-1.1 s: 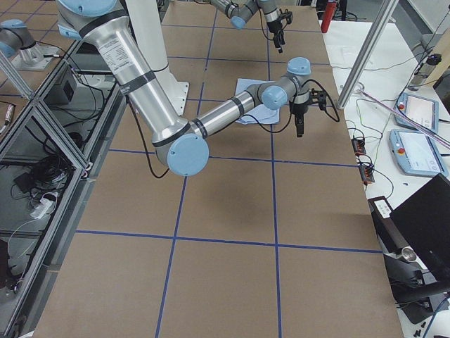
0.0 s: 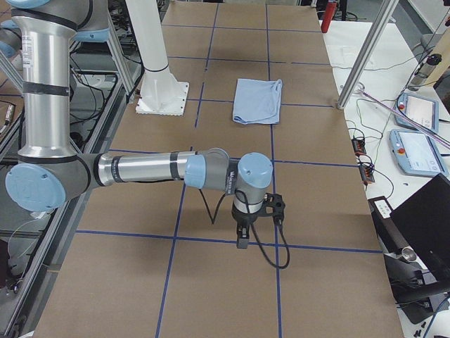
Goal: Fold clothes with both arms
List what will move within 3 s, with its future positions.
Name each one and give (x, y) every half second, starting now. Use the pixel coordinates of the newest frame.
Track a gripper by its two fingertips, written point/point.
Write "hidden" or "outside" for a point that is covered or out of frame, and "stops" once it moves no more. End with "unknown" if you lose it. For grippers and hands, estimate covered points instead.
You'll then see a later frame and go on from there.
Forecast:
robot's left gripper: outside outside/(250, 0) stops
robot's right gripper: (240, 220)/(240, 245) (226, 223)/(223, 248) stops

